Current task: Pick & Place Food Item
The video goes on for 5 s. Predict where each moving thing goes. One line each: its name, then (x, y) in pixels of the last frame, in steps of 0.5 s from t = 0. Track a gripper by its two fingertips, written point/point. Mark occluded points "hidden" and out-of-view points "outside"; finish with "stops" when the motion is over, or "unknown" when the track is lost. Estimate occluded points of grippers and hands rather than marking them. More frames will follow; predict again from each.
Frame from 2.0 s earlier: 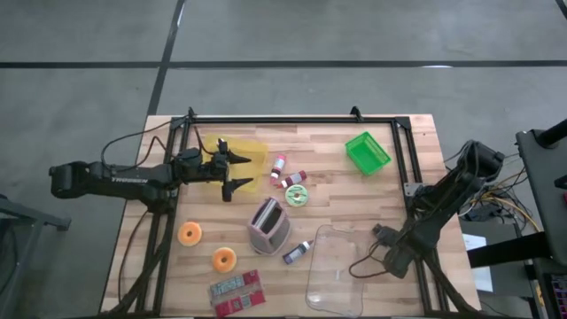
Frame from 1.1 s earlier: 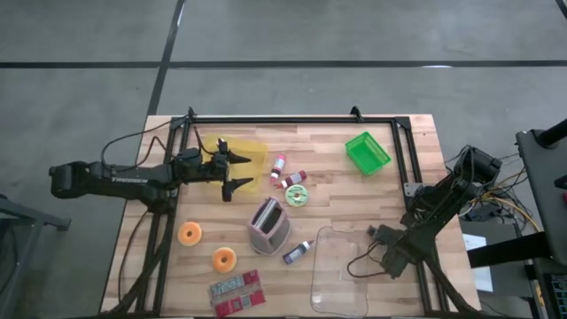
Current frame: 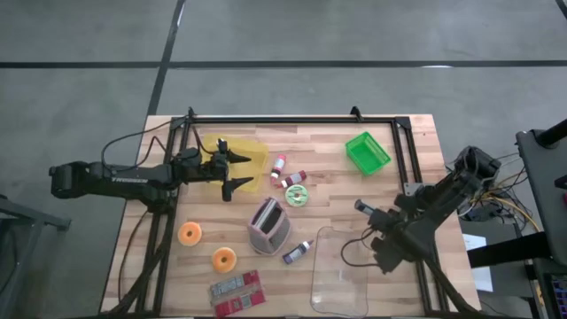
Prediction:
dark bottle with blue label: (366, 209) (347, 189) (322, 170) (299, 155) (292, 157) (293, 150) (295, 149) (295, 147) (294, 145) (293, 143) (290, 140)
robot's left gripper: (252, 161)/(254, 178) (252, 159)/(254, 177) (248, 148)/(249, 168) (255, 139)/(256, 160) (258, 131)/(261, 150) (269, 128)/(272, 147) (279, 125)/(280, 144) (283, 127)/(283, 145) stops
robot's right gripper: (384, 216)/(384, 215) (364, 192)/(365, 191) (334, 166)/(335, 165) (312, 153)/(312, 152) (308, 157)/(308, 155) (308, 148)/(308, 147) (310, 147)/(310, 146) (311, 146)/(311, 145) (311, 143)/(311, 141) (309, 142)/(309, 141) (306, 142)/(306, 141)

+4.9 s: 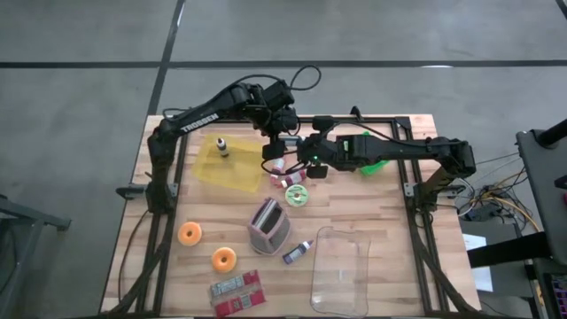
dark bottle with blue label: (290, 140) (290, 139) (288, 135) (270, 127) (247, 128) (235, 142) (240, 150) (240, 151) (231, 151) (237, 153) (245, 153)
robot's left gripper: (285, 130)/(285, 148) (284, 136)/(284, 143) (278, 131)/(278, 138) (260, 125)/(261, 133) (246, 129)/(248, 138) (238, 145)/(240, 153) (245, 152)/(247, 160) (238, 149)/(240, 157) (236, 151)/(238, 159) (243, 153)/(244, 161) (248, 154)/(250, 161)
robot's right gripper: (306, 142)/(306, 140) (306, 142)/(306, 140) (303, 144)/(304, 139) (301, 149)/(303, 141) (284, 163)/(285, 155) (273, 163)/(272, 153) (272, 153)/(272, 135) (260, 158)/(257, 142) (254, 157)/(251, 141) (249, 155)/(246, 140) (253, 158)/(250, 145)

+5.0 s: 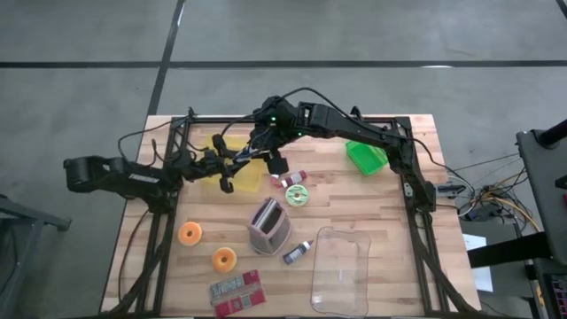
dark bottle with blue label: (245, 153) (246, 153) (248, 153) (249, 154) (249, 154) (250, 154) (251, 154) (251, 153) (261, 147) (269, 145) (268, 152)
robot's left gripper: (248, 154)/(250, 161) (249, 153)/(250, 160) (250, 153)/(252, 160) (251, 154)/(252, 161) (252, 155)/(253, 162) (253, 155)/(254, 162) (252, 156)/(254, 163) (251, 151)/(254, 170) (243, 147)/(246, 168) (238, 147)/(241, 169) (238, 147)/(241, 168)
robot's right gripper: (253, 158)/(250, 145) (254, 156)/(251, 145) (255, 157)/(252, 145) (255, 156)/(253, 145) (256, 157)/(253, 146) (257, 156)/(255, 150) (258, 156)/(256, 151) (261, 152)/(260, 146) (272, 144)/(271, 139) stops

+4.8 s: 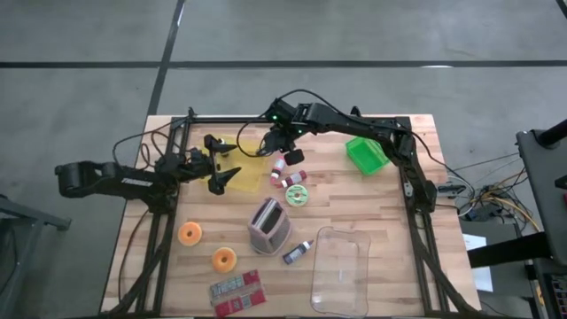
robot's left gripper: (238, 147)/(241, 168) (238, 147)/(241, 168) (237, 145)/(241, 166) (237, 145)/(241, 166) (237, 145)/(241, 166) (237, 145)/(241, 166) (238, 146)/(242, 167) (240, 148)/(243, 169) (230, 146)/(233, 168) (227, 155)/(228, 177) (230, 169)/(229, 192)
robot's right gripper: (274, 148)/(272, 143) (273, 153)/(271, 148) (273, 149)/(270, 145) (277, 153)/(274, 148) (276, 154)/(270, 144) (277, 152)/(271, 141) (278, 133)/(275, 121) (269, 134)/(265, 121) (295, 138)/(291, 122) (320, 189)/(319, 173) (324, 214)/(324, 199)

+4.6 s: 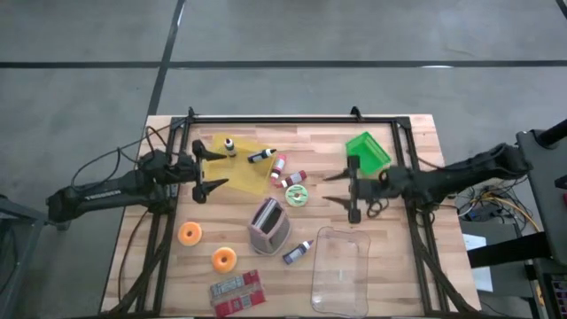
orange toy donut: (224, 260) (224, 260) (224, 260) (224, 260) (224, 260) (224, 260) (224, 260) (225, 258) (226, 249) (230, 225) (238, 200)
robot's left gripper: (228, 157)/(229, 180) (230, 172)/(229, 196) (230, 195)/(224, 218) (231, 212)/(226, 232) (226, 233)/(223, 252) (224, 243)/(225, 262) (224, 241)/(227, 260) (226, 245)/(227, 253) (231, 244)/(231, 245) (232, 220)/(232, 220) (234, 193)/(234, 193)
robot's right gripper: (322, 196)/(322, 180) (326, 216)/(326, 201) (342, 224)/(340, 210) (343, 222)/(341, 208) (343, 222)/(342, 208) (343, 222)/(341, 207) (343, 222)/(342, 207) (343, 221)/(342, 207) (343, 220)/(342, 206) (343, 218)/(342, 204) (342, 211)/(343, 196)

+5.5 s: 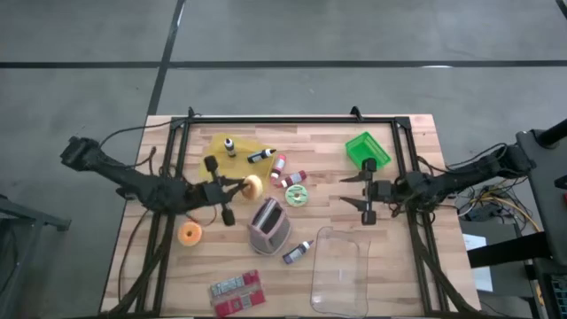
orange toy donut: (252, 187) (266, 159) (275, 166) (282, 164) (288, 162) (291, 160) (291, 160) (292, 160) (292, 162) (291, 164) (298, 162)
robot's left gripper: (252, 180)/(252, 180) (267, 153)/(267, 153) (276, 160)/(276, 160) (282, 159)/(282, 159) (291, 156)/(291, 156) (291, 155)/(291, 155) (292, 155)/(292, 155) (292, 156)/(292, 156) (292, 157)/(292, 157) (292, 162)/(293, 162) (277, 152)/(279, 172)
robot's right gripper: (338, 196)/(339, 182) (313, 183)/(313, 167) (295, 178)/(296, 163) (296, 176)/(297, 161) (296, 176)/(297, 161) (296, 171)/(298, 157) (294, 172)/(296, 158) (288, 169)/(289, 162) (289, 167)/(289, 166) stops

